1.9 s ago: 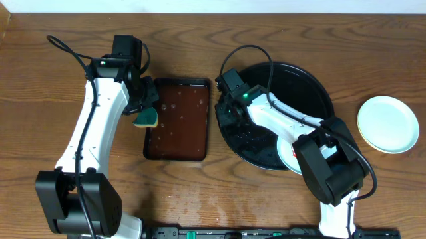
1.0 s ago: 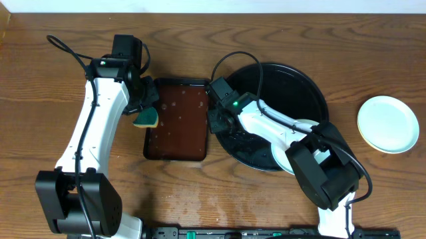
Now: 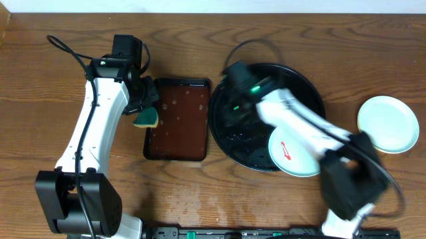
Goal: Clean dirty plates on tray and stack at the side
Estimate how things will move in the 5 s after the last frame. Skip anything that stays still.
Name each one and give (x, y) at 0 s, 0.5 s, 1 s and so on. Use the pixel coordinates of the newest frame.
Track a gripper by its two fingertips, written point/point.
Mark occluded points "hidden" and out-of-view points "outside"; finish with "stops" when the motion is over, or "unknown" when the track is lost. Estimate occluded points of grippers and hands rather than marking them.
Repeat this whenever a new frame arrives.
pale green plate: (301, 147) (301, 147) (301, 147) (301, 147) (301, 147) (296, 151) (285, 119) (275, 110) (270, 110) stops
robot's right gripper: (230, 115)/(241, 113) (315, 129)/(329, 133) (319, 167)/(336, 173) (324, 163)/(338, 170) (323, 164)/(331, 169) (325, 163)/(325, 163) (321, 123)/(321, 123) (283, 117)/(296, 125) (300, 94)/(314, 93) (298, 98)/(304, 97) (293, 102)/(293, 102)

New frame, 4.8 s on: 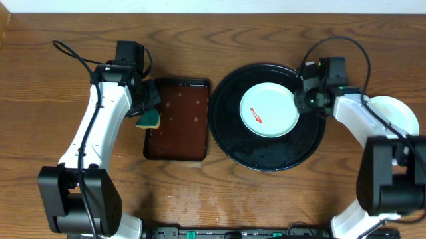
green and yellow sponge: (148, 114) (157, 111) (170, 110) (170, 110) (170, 109) (170, 106) (171, 96) (190, 90) (233, 95) (257, 100) (257, 106)
robot's left gripper: (144, 106)/(146, 105) (145, 105)/(147, 104) (168, 100)/(170, 100) (168, 100)/(170, 100) (168, 100)/(170, 100) (168, 98)/(170, 98) (166, 95)/(167, 95) (206, 72)/(208, 72) (259, 82)/(261, 82) (258, 94)/(260, 94) (260, 100)/(261, 100)
robot's right gripper: (295, 98)/(301, 97) (295, 103)/(295, 103) (292, 112)/(303, 115) (296, 106)/(306, 106) (298, 109)/(298, 109) stops

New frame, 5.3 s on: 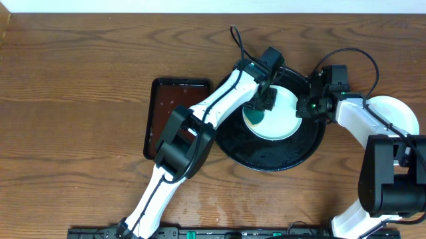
pale green plate: (272, 112) (273, 113) (273, 113) (273, 113) (273, 113) (273, 113) (273, 113) (273, 113) (275, 107) (276, 102) (273, 98)
green and yellow sponge: (258, 109) (267, 115) (272, 107) (248, 89) (218, 96) (188, 104) (177, 110) (178, 114) stops
robot's left gripper: (261, 108)/(262, 108) (272, 112)/(273, 112) (281, 113)/(282, 112) (247, 76)/(248, 76) (181, 92)/(182, 92) (176, 101)/(178, 100) (176, 102)/(178, 102) (170, 109)/(185, 107) (165, 110)/(188, 107) stops
robot's right gripper: (300, 108)/(300, 108) (301, 108)/(301, 108) (300, 108)/(300, 108) (300, 108)/(301, 108) (299, 107)/(302, 108) (300, 108)/(300, 108) (300, 107)/(300, 107) (300, 107)/(300, 107) (306, 100)/(306, 100) (309, 93)/(309, 93) (303, 89)/(303, 89)

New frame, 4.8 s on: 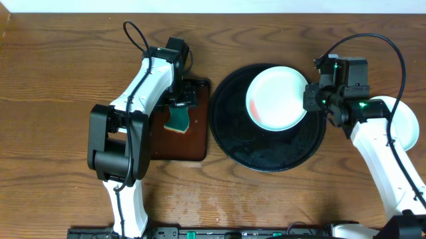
pale green plate: (278, 98) (266, 99) (255, 99) (245, 112) (245, 112) (245, 113) (228, 107) (207, 100) (186, 93) (167, 114) (177, 110)
robot's left gripper: (164, 111)/(189, 107) (165, 106)/(190, 102) (152, 65)/(180, 60) (101, 50)/(135, 41) stops
robot's right gripper: (307, 89)/(307, 89) (303, 91)/(303, 91) (282, 81)/(282, 81) (243, 83)/(244, 83) (269, 96)/(282, 94) (270, 106)/(270, 106) (275, 81)/(275, 81) (241, 78)/(241, 78) (211, 76)/(211, 76) (177, 103)/(177, 103) (188, 99)/(188, 99)

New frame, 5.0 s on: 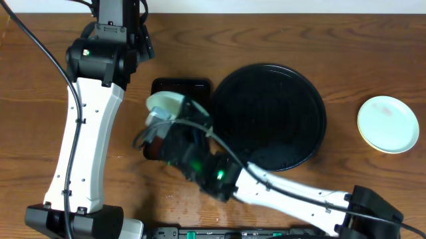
pale green plate: (177, 110) (220, 88) (338, 84) (394, 116) (387, 123) stops
robot's right gripper: (188, 99)/(188, 99) (251, 73)/(251, 73) (373, 92)/(373, 92) (425, 135)/(425, 135) (401, 118)/(413, 136) (321, 92)/(345, 103) (300, 93)/(324, 100) (302, 93)/(327, 100) (339, 71)/(382, 67) (355, 131)/(420, 118) (321, 132)/(367, 123)

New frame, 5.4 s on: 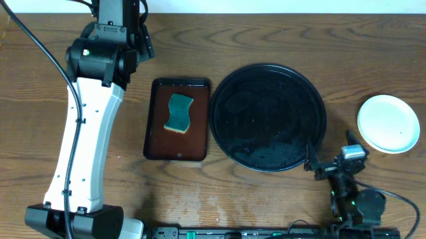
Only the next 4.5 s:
robot's left gripper: (100, 50)/(135, 41) (100, 50)/(135, 41) (100, 50)/(135, 41) (100, 50)/(135, 41) (41, 83)/(84, 63) (53, 147)/(81, 125) (71, 132)/(95, 125) (93, 133)/(114, 123) (108, 143)/(130, 132) (109, 143)/(133, 132)

